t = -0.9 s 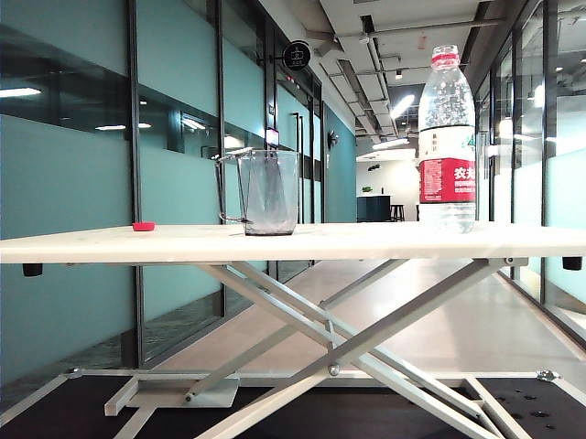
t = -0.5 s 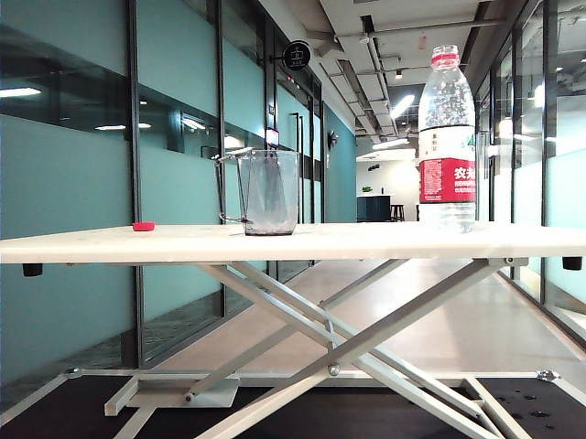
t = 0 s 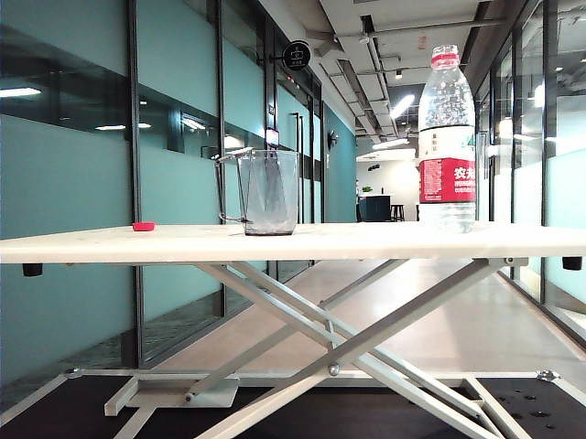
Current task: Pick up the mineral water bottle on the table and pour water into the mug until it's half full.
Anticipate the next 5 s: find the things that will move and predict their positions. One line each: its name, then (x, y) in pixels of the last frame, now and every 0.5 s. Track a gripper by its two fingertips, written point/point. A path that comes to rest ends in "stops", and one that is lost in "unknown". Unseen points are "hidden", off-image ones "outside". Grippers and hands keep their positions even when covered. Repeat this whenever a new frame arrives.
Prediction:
clear water bottle with red label: (447, 141) (447, 141) (447, 141) (447, 141) (442, 141) (440, 142) (442, 142) (416, 141) (395, 141) (387, 142) (384, 134)
robot's right gripper: outside outside (544, 72)/outside (453, 135)/(512, 135) (422, 165)/(473, 163) (412, 164)/(459, 163) (410, 163)/(456, 162) (403, 162)/(425, 160) (379, 178)/(398, 162) (378, 167)/(386, 143) (388, 154)/(387, 127)

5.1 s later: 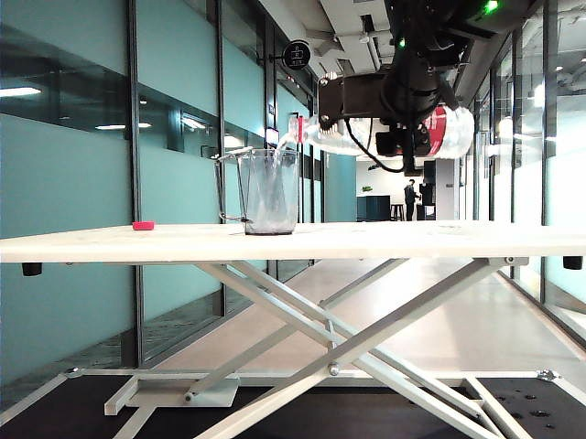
clear water bottle with red label: (385, 132) (385, 121) (386, 113) (380, 120) (359, 137) (384, 134) (384, 141) stops
robot's right gripper: (389, 152)/(387, 126) (392, 141)/(387, 114) (394, 131)/(389, 104) (386, 144)/(385, 117) (344, 157)/(365, 149) (356, 161)/(389, 164) (358, 159)/(402, 165) (439, 90)/(461, 96) outside outside outside

